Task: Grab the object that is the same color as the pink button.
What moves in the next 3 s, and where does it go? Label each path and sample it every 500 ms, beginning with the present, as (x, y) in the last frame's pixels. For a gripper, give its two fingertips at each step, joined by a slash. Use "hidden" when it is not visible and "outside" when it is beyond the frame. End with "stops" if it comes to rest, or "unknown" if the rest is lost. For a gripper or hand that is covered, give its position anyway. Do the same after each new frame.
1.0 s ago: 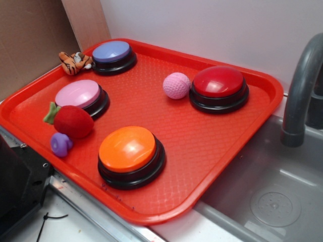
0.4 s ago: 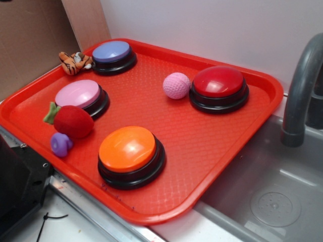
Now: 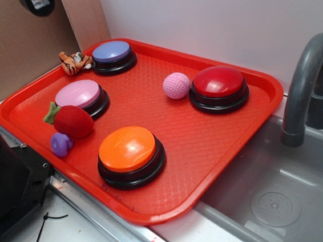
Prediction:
pink dimpled ball: (177, 86) (177, 86) (177, 86) (177, 86) (178, 87) (173, 83) (133, 55)
robot's right gripper: outside/(47, 5) (96, 20)/(105, 40) (139, 46)/(145, 68) (175, 71)/(173, 96) (184, 80)/(182, 101) (182, 85)/(182, 100) (135, 58)/(142, 65)

